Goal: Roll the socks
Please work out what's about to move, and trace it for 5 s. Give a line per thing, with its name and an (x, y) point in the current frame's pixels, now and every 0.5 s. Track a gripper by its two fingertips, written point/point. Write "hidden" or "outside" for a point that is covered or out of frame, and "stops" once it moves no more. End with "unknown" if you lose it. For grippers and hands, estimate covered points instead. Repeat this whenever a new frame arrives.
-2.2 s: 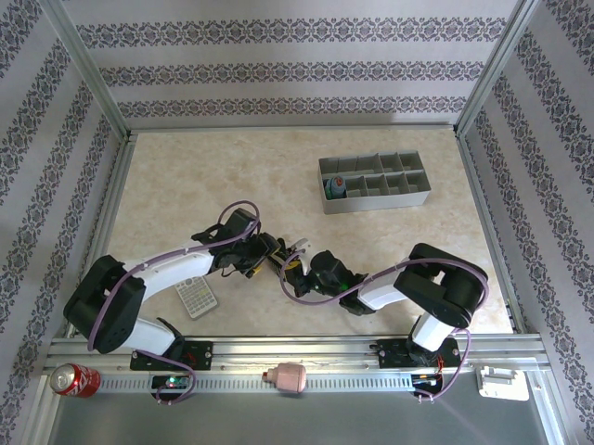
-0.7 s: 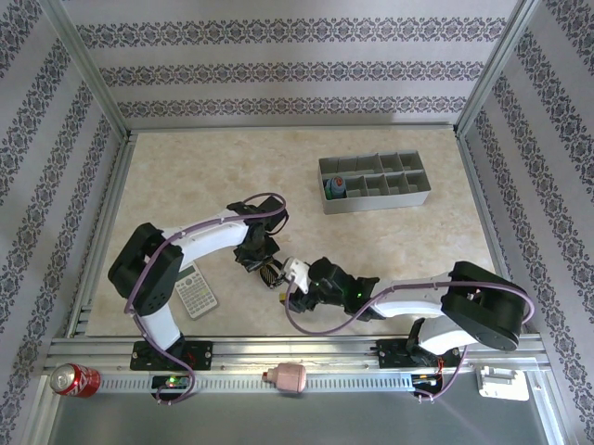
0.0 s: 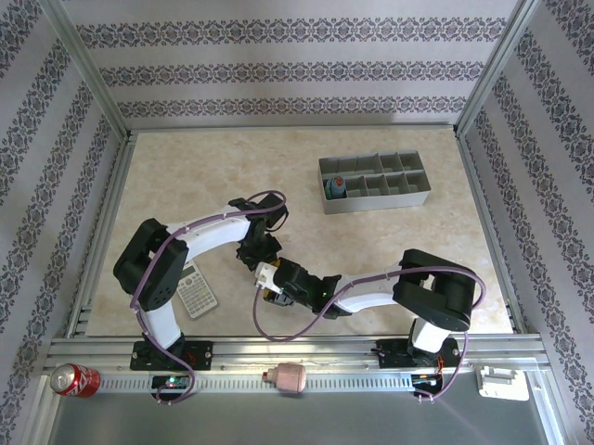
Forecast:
black striped socks: (267, 273) hidden hidden (282, 269) (284, 267) (283, 269) stops
robot's left gripper: (266, 268)/(268, 267) (262, 270)/(272, 263) (262, 265)/(282, 246) (273, 276)/(288, 259) (284, 265)/(285, 264) (280, 268)/(284, 265) stops
robot's right gripper: (268, 287)/(277, 266) (275, 276)/(275, 275) (283, 277)/(284, 276) (284, 277)/(285, 276) (286, 273)/(289, 271) (288, 299)/(300, 283) (288, 279)/(302, 266) (281, 275)/(296, 266) (288, 272)/(303, 270) (280, 271)/(294, 274) (281, 270)/(295, 274)

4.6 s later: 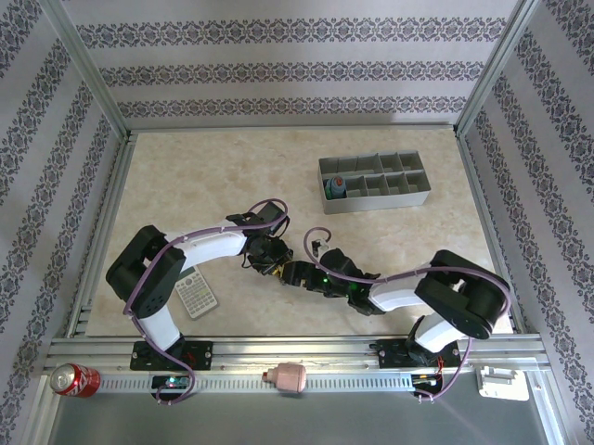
black striped socks: (280, 269) (279, 268) (274, 265) (273, 260) (280, 254) (299, 242) (299, 230) (295, 236) (291, 238) (293, 233) (293, 223)
robot's left gripper: (279, 271)/(283, 268) (278, 271)/(282, 268) (269, 269)/(274, 266) (246, 263)/(268, 241) (253, 259)/(271, 239) (259, 239)/(275, 220) (282, 241)/(297, 221) (287, 239)/(300, 218) (290, 233)/(298, 222) (294, 225)/(297, 220) (297, 215)/(298, 209)
robot's right gripper: (282, 270)/(297, 274) (279, 270)/(291, 273) (273, 271)/(274, 272) (271, 267)/(271, 267) (282, 262)/(283, 262) (305, 249)/(306, 249) (303, 233)/(304, 233) (298, 238)/(299, 238) (293, 239)/(294, 239) (299, 226)/(309, 239) (298, 213)/(300, 237)

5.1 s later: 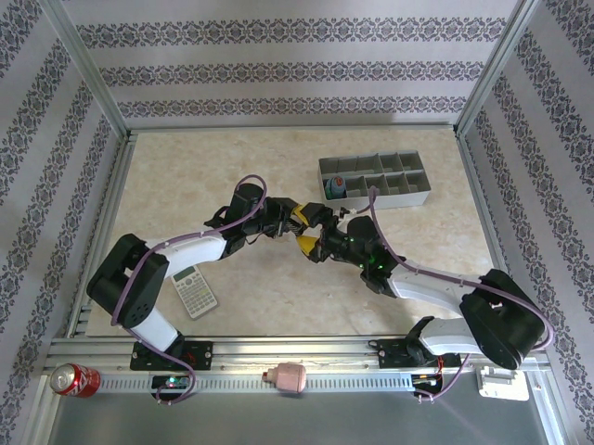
black striped socks: (293, 222) (294, 219) (293, 218) (292, 218) (291, 218) (294, 220) (306, 224) (345, 201) (363, 190) (358, 190) (356, 189)
robot's left gripper: (297, 214)/(298, 208) (298, 210)/(299, 203) (297, 209)/(298, 203) (297, 213)/(299, 206) (297, 212)/(299, 206) (296, 212)/(297, 205) (295, 223)/(303, 194) (274, 221)/(290, 197) (258, 221)/(280, 206) (249, 226)/(272, 213) (248, 224)/(270, 212)
robot's right gripper: (296, 212)/(297, 236) (299, 204)/(296, 228) (298, 208)/(297, 226) (297, 211)/(299, 228) (296, 210)/(298, 227) (296, 216)/(296, 217) (310, 225)/(311, 226) (365, 191)/(366, 192) (365, 185)/(367, 185) (358, 181)/(360, 182) (355, 186)/(357, 186)

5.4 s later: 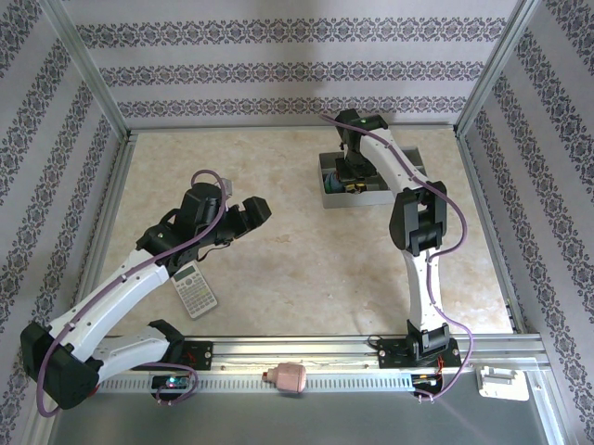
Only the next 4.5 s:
robot's left gripper: (246, 223)/(268, 210) (245, 223)/(267, 210) (244, 223)/(266, 208) (244, 222)/(266, 208) (244, 222)/(266, 208) (243, 222)/(265, 207) (222, 215)/(246, 195) (150, 225)/(187, 213) (152, 235)/(185, 227) (166, 220)/(197, 215)
robot's right gripper: (353, 186)/(354, 185) (354, 186)/(355, 186) (353, 191)/(355, 191) (351, 182)/(365, 182) (356, 177)/(364, 178) (353, 182)/(359, 183) (379, 163)/(415, 170) (401, 232)/(437, 234) (387, 206)/(419, 207) (389, 198)/(421, 201)

